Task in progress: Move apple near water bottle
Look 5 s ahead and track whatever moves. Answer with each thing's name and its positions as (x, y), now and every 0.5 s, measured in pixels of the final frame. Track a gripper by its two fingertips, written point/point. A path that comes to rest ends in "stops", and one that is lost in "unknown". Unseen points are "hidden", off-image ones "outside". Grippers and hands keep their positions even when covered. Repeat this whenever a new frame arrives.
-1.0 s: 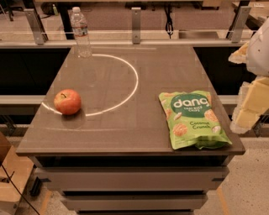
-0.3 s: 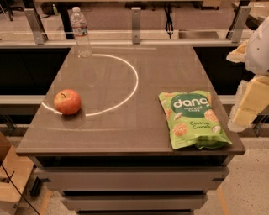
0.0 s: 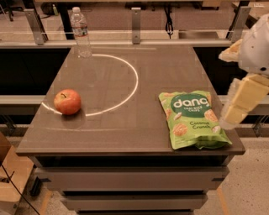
robot gripper: (224, 125)/(220, 56) (181, 117)/(180, 56) (157, 113)/(158, 58) (148, 113)/(150, 59) (127, 114)/(132, 63) (108, 118)/(116, 71) (89, 121)/(100, 77) (75, 124)/(86, 81) (63, 126)/(75, 83) (55, 119)/(64, 91) (54, 114)/(61, 91)

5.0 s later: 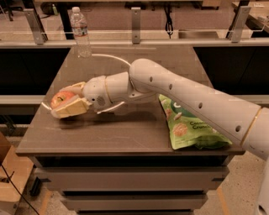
red apple: (64, 104) (82, 89) (108, 73) (109, 73) (108, 71) (106, 61) (106, 55) (102, 55) stops
robot gripper: (54, 114)/(61, 91) (72, 97)/(79, 77) (98, 78)/(106, 60) (99, 78)/(107, 60) (97, 75)/(106, 59) (95, 66)/(107, 50) (95, 60)/(107, 45) (91, 59)/(104, 45) (90, 58)/(103, 45) (88, 59)/(103, 45) (86, 59)/(107, 43)

